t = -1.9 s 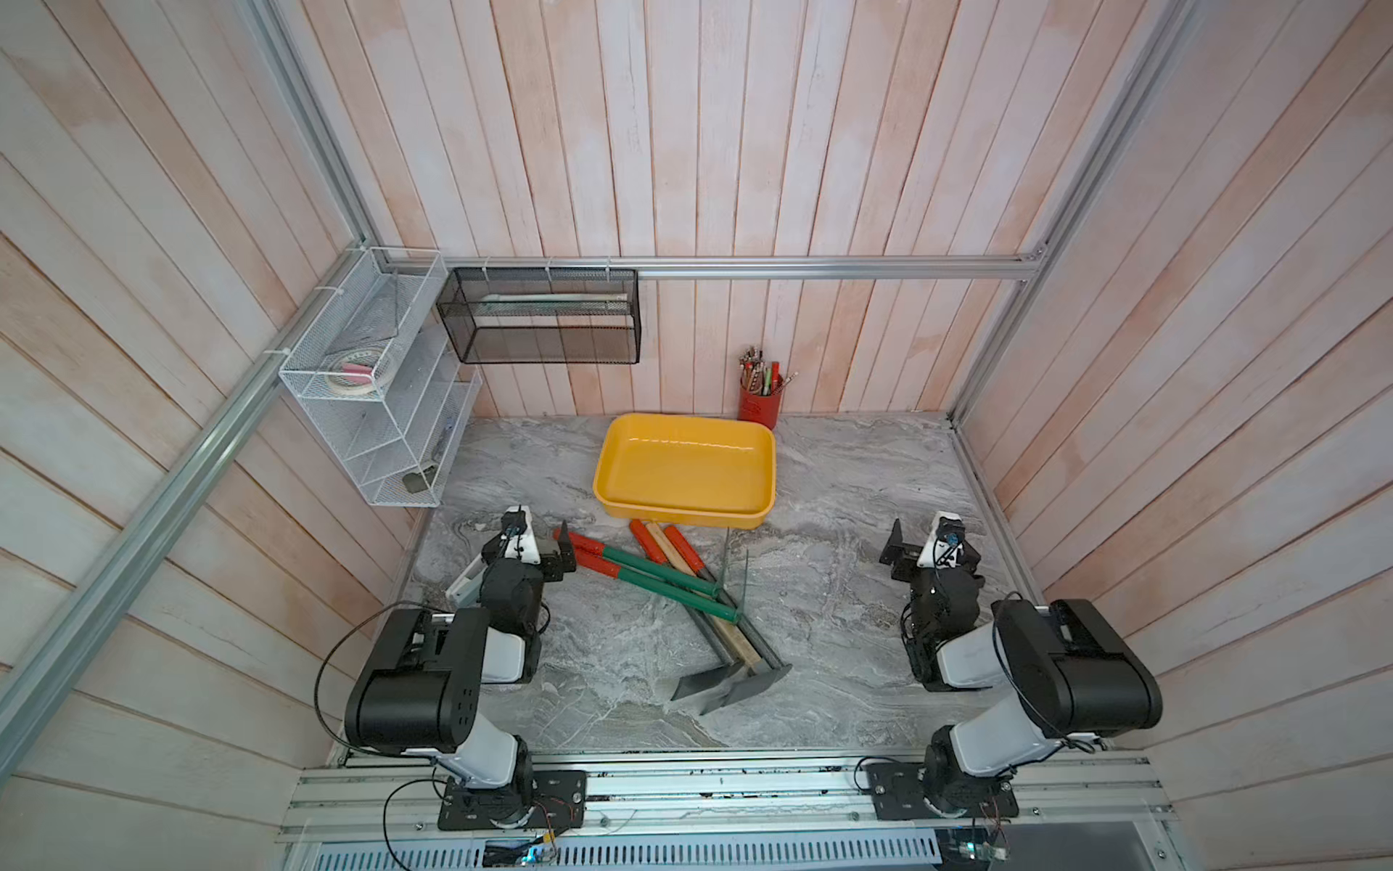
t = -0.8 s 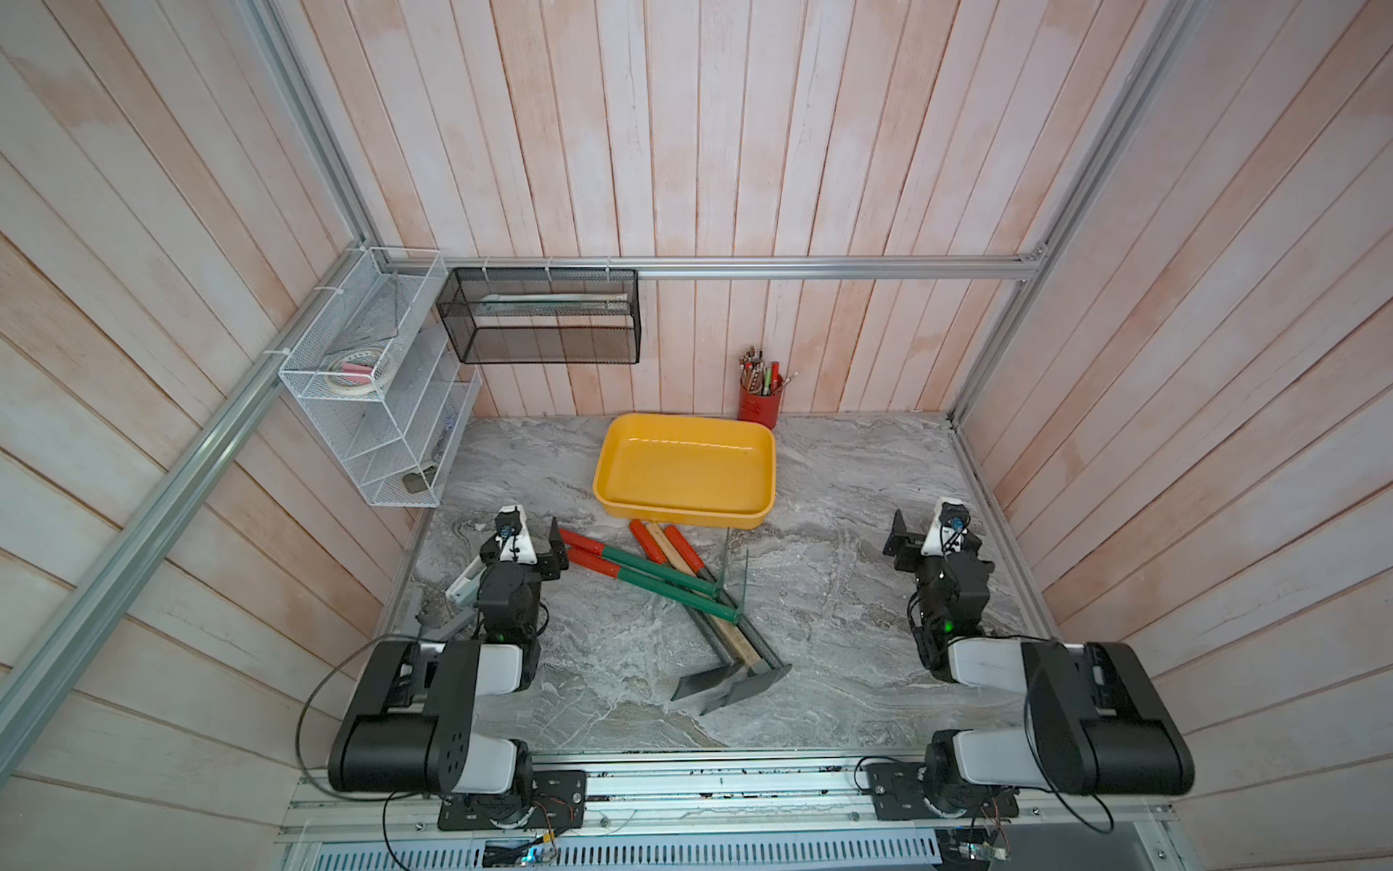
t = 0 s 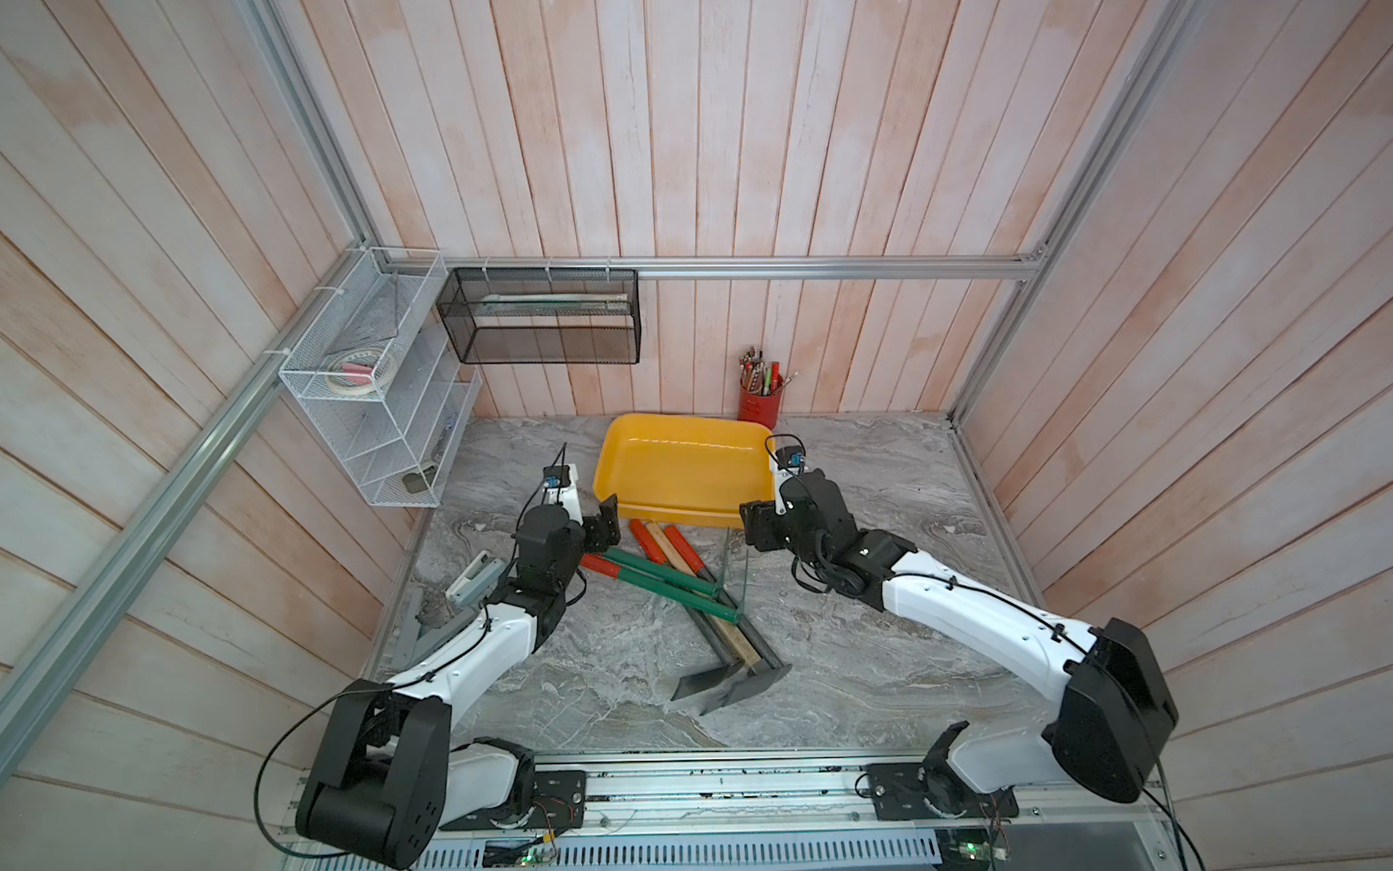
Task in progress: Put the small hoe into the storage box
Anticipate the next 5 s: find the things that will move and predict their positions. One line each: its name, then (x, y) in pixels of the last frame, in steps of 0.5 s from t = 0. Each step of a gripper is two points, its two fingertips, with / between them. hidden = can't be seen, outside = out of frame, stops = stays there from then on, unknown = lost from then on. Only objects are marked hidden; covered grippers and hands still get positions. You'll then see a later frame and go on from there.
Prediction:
green hoe with red grip: (642, 564) (642, 564) (642, 564) (642, 564) (647, 558) (645, 562) (659, 561) (693, 529) (708, 521) stops
robot's left gripper: (570, 499)/(614, 498) (573, 503)/(617, 499) (573, 507)/(618, 502) (572, 508)/(618, 504) (572, 507)/(618, 502) (576, 502)/(622, 499) (608, 478)/(652, 485) (660, 489)/(692, 512) (682, 505)/(707, 527) (700, 524)/(713, 538) (693, 514)/(710, 533)
robot's right gripper: (744, 506)/(778, 503) (717, 523)/(743, 526) (710, 537)/(735, 542) (708, 550)/(730, 555) (714, 548)/(723, 550) (723, 552)/(725, 552) (748, 515)/(750, 514) (797, 449)/(799, 448) (781, 439)/(782, 437) stops

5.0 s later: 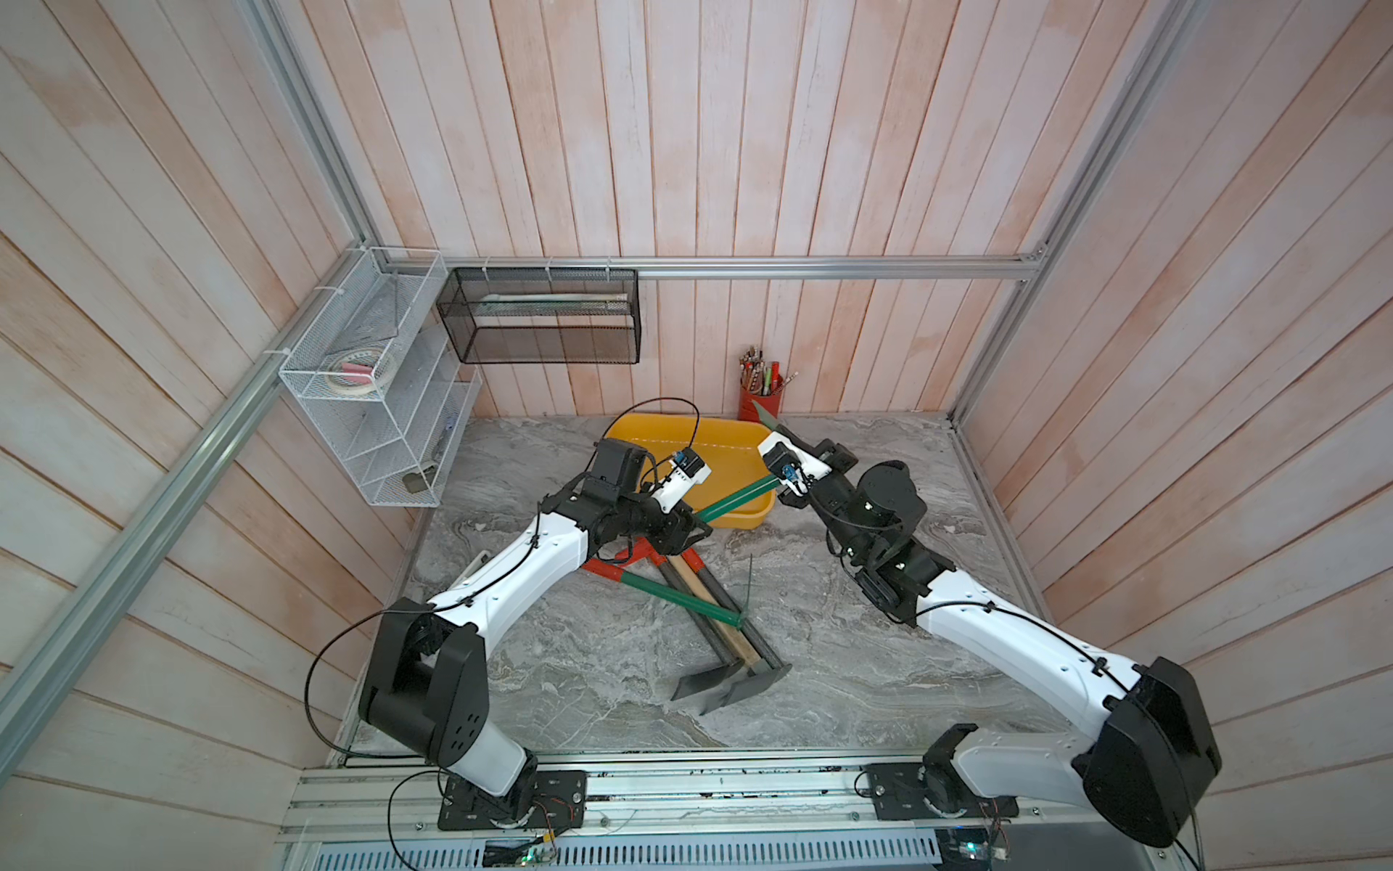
green hoe with red grip: (707, 516) (705, 520) (697, 519) (667, 535) (659, 555) (655, 566) (655, 566) (664, 563) (663, 562) (662, 546) (670, 447)
robot's left gripper: (692, 513)/(710, 532) (702, 524)/(711, 536) (682, 513)/(683, 515) (671, 501)/(671, 501) (634, 483)/(670, 501) (609, 482)/(652, 493) (605, 487)/(650, 494) (598, 495)/(643, 501) stops
robot's right gripper: (777, 429)/(779, 427) (776, 429)/(778, 428) (769, 458)/(795, 439) (790, 453)/(823, 437) (752, 442)/(784, 418) (726, 470)/(748, 440) (710, 505)/(726, 473) (700, 492)/(712, 467) (699, 491)/(702, 486) (699, 485)/(700, 482) (733, 419)/(734, 418)

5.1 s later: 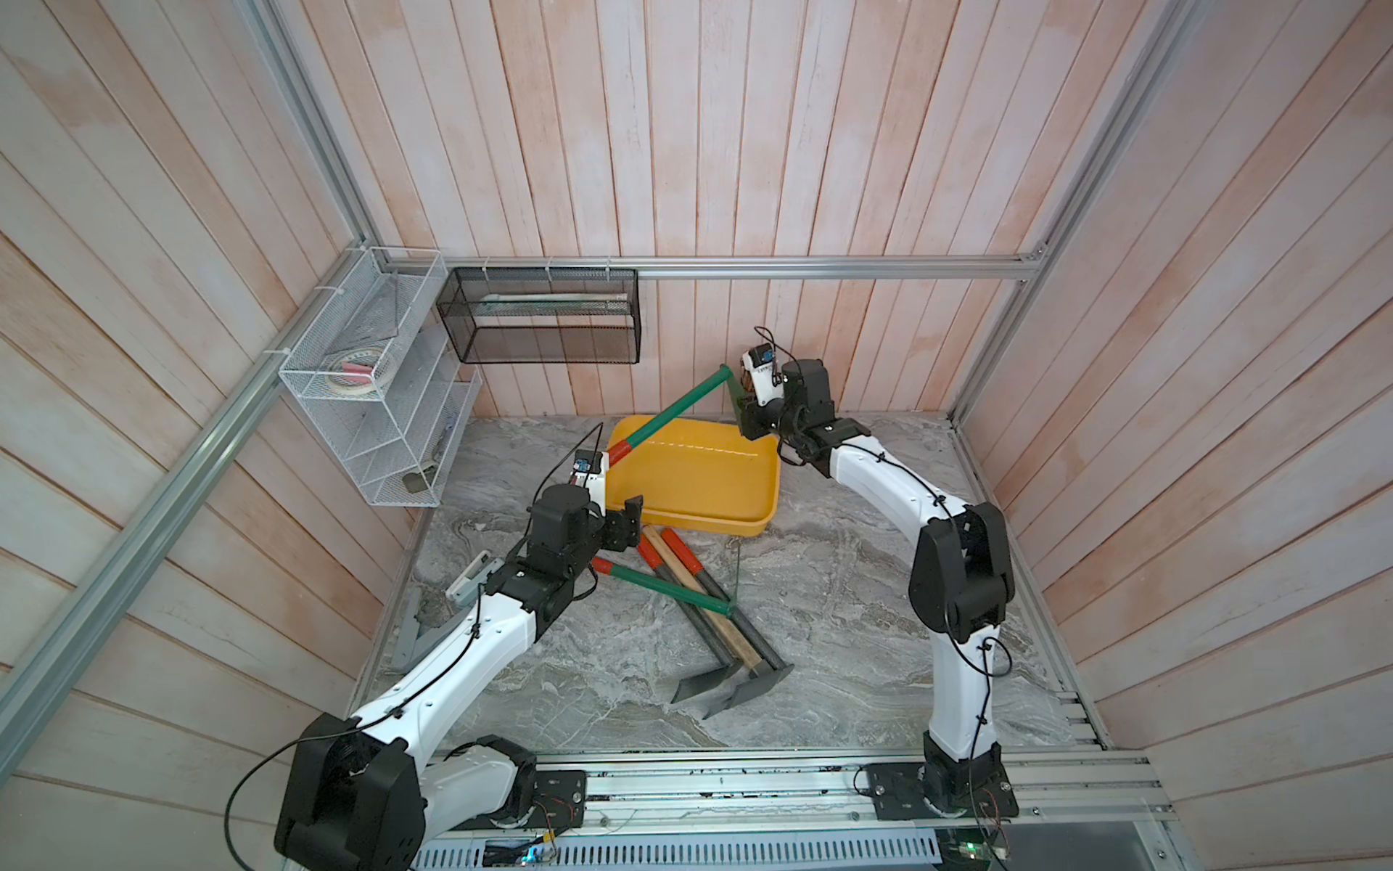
green hoe with red grip: (662, 584) (662, 584) (662, 584) (662, 584) (662, 584) (662, 584) (657, 585) (658, 583) (661, 579) (677, 562) (712, 532)
robot's left gripper: (594, 494)/(640, 500) (596, 491)/(641, 496) (592, 492)/(639, 497) (591, 494)/(637, 499) (592, 496)/(638, 500) (606, 496)/(650, 500) (607, 497)/(651, 501) (607, 496)/(650, 501) (612, 501)/(654, 507) (637, 507)/(675, 517) (676, 489)/(706, 507)
robot's right gripper: (738, 400)/(739, 400) (751, 435)/(753, 435) (759, 466)/(761, 466) (757, 455)/(759, 456) (753, 440)/(770, 443) (729, 521)/(751, 523) (714, 571)/(729, 573) (729, 580)/(734, 581) (735, 578)/(738, 579) (753, 525)/(756, 524) (807, 467)/(810, 465)

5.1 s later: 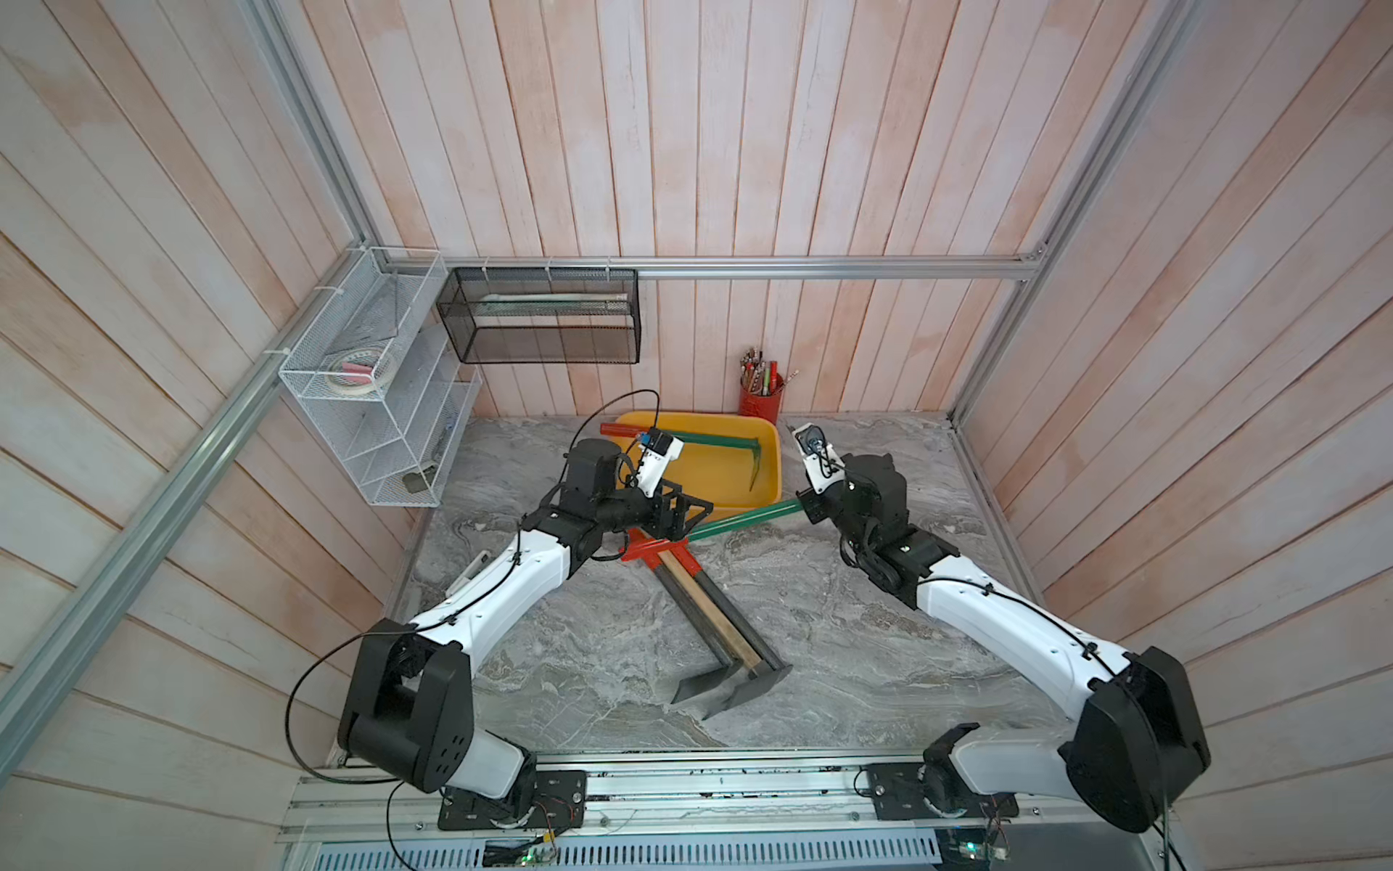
green hoe with red grip: (718, 527) (721, 526) (723, 533) (724, 533) (723, 532) (724, 536) (723, 540) (709, 527) (687, 505) (679, 503) (676, 506)
robot's left gripper: (683, 490)/(712, 509) (699, 516)/(721, 535) (719, 533)/(724, 539) (719, 533)/(724, 540) (715, 531)/(724, 541) (717, 536)/(730, 551) (727, 542)/(733, 551) (709, 529)/(717, 537) (668, 511)/(676, 521) (662, 498)/(667, 508) (658, 501)/(661, 511)
robot's right gripper: (807, 458)/(810, 457) (797, 442)/(799, 440) (794, 444)/(796, 442) (799, 450)/(801, 448) (795, 453)/(798, 451) (791, 455)/(793, 453) (789, 454)/(791, 452) (785, 462)/(816, 439) (803, 406)/(841, 383) (768, 433)/(790, 417) (755, 447)/(776, 433)

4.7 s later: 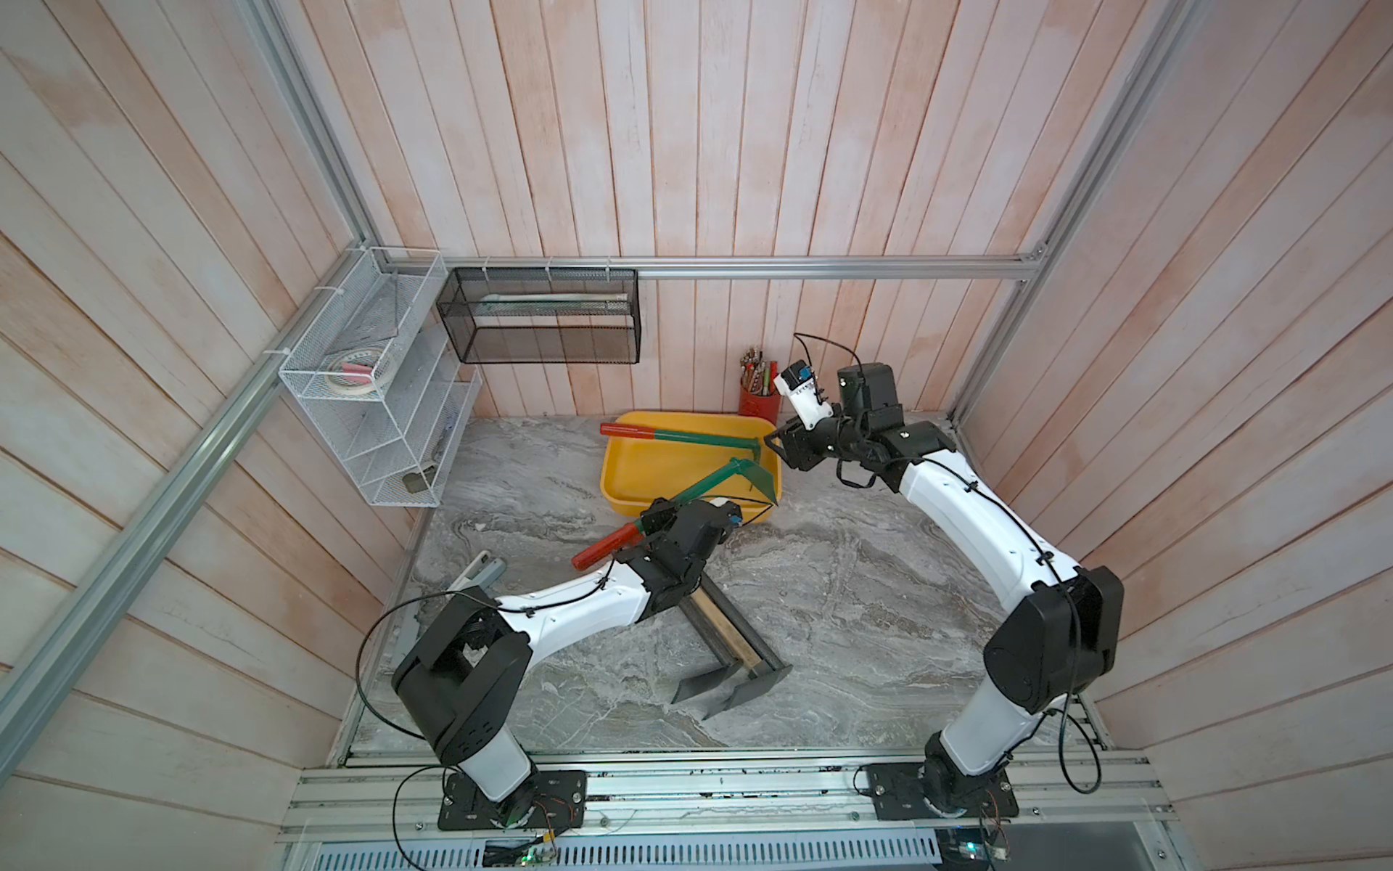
green hoe with red grip: (677, 505) (675, 507) (675, 507) (683, 500) (683, 462) stops
robot's left gripper: (659, 500)/(662, 510) (658, 501)/(661, 512) (658, 501)/(661, 511) (655, 477)/(675, 517) (633, 452)/(684, 481) (587, 446)/(647, 458) (582, 454)/(642, 464) (583, 456)/(642, 466) (583, 458)/(643, 467) (589, 466)/(647, 474) (599, 473)/(652, 476)
robot's right gripper: (766, 440)/(787, 426) (752, 459)/(773, 446) (753, 484)/(768, 475) (760, 481)/(761, 481) (750, 450)/(751, 449) (746, 456)/(747, 456) (753, 468)/(755, 469) (766, 470)/(767, 470) (757, 454)/(770, 456) (761, 418)/(779, 417) (734, 601)/(750, 595)

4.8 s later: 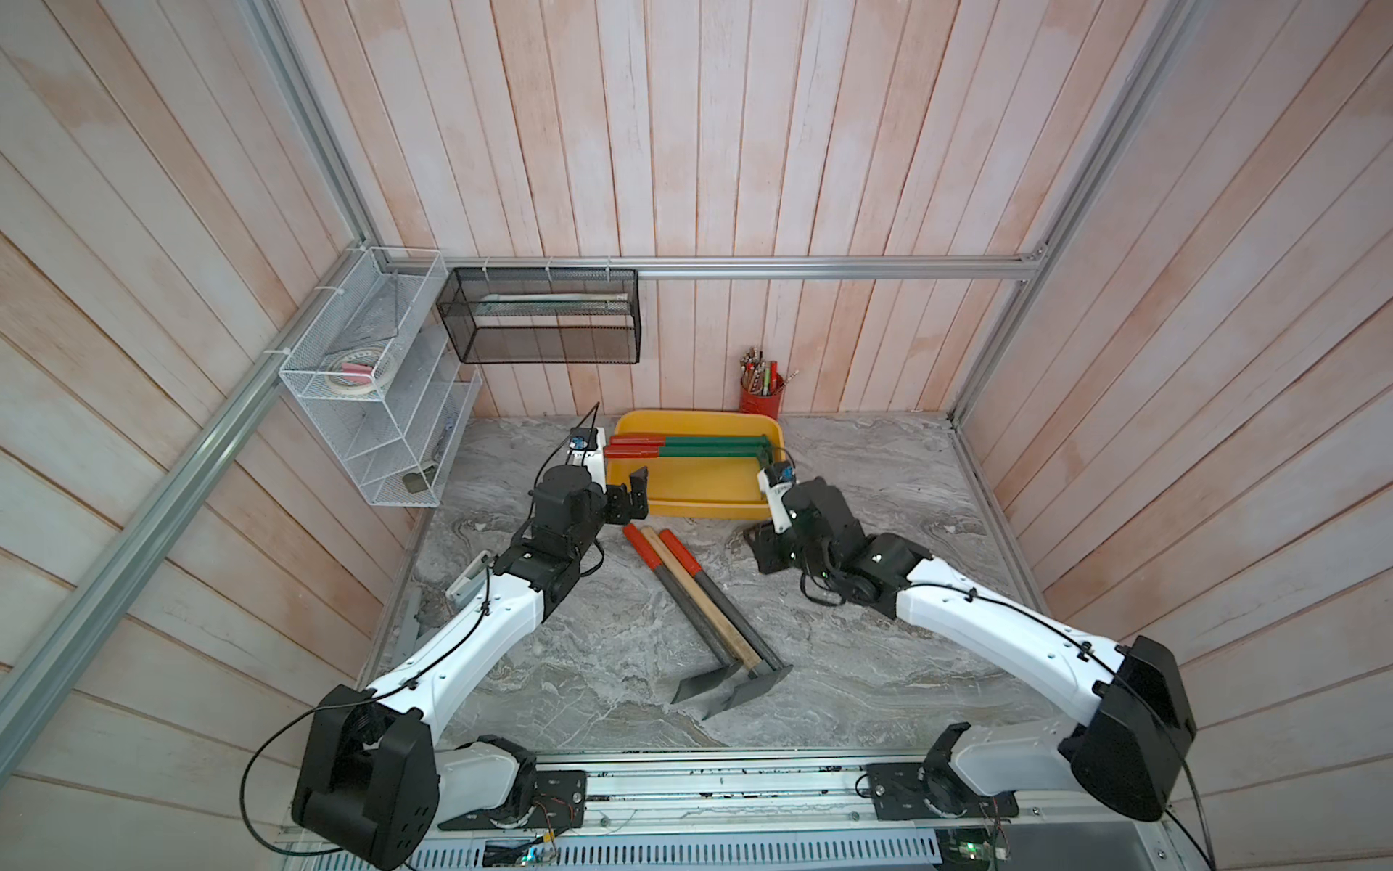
grey hoe with red grip: (688, 612) (688, 612) (694, 612) (720, 612) (736, 612) (736, 612) (736, 612) (727, 616) (727, 608) (719, 555) (702, 484)
wooden-handled hoe: (714, 612) (714, 612) (718, 611) (740, 609) (755, 608) stops
grey hoe with red grip: (734, 612) (734, 612) (738, 611) (759, 609) (775, 605) stops
robot's left gripper: (591, 468)/(645, 472) (599, 471)/(652, 474) (594, 466)/(648, 469) (593, 469)/(647, 471) (594, 471)/(648, 474) (609, 471)/(660, 481) (613, 474)/(663, 486) (611, 475)/(662, 488) (617, 478)/(666, 494) (603, 454)/(657, 473) (583, 455)/(641, 474)
robot's right gripper: (746, 533)/(762, 529) (726, 646)/(741, 641) (688, 643)/(704, 638) (740, 663)/(757, 657) (732, 616)/(751, 608) (738, 626)/(759, 612) (745, 644)/(764, 630) (739, 638)/(748, 631) (740, 622)/(748, 613) (745, 554)/(751, 543) (727, 487)/(731, 476)

